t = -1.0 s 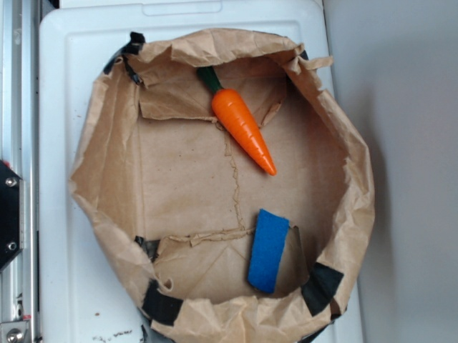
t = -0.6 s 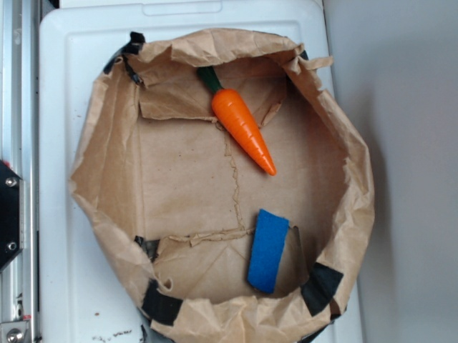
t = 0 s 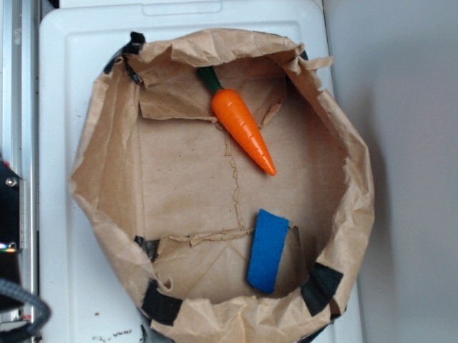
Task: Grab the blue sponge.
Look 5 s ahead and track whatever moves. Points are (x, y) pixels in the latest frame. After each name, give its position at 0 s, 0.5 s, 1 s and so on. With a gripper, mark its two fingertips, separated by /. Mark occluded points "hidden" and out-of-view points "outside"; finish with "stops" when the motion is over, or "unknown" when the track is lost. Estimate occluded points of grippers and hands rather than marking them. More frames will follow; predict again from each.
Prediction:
black robot gripper: outside outside (118, 268)/(97, 197) (184, 279)/(160, 215) (308, 264)/(283, 200) (297, 258)/(273, 196) (277, 249)/(254, 189) (247, 249)/(222, 192) (275, 270)/(251, 220) (274, 274)/(250, 225) (258, 280)/(233, 233)

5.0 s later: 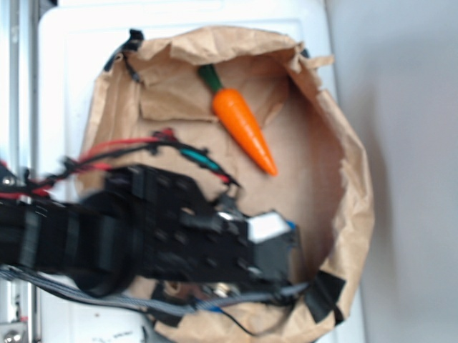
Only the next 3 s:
blue sponge: (268, 251) hidden (251, 222) hidden hidden hidden hidden
black robot gripper: (258, 280)/(233, 233) (271, 266)/(240, 230) (263, 237)/(231, 205) (270, 248)/(238, 215) (274, 249)/(241, 213) (274, 233)/(236, 193) (274, 223)/(233, 180)

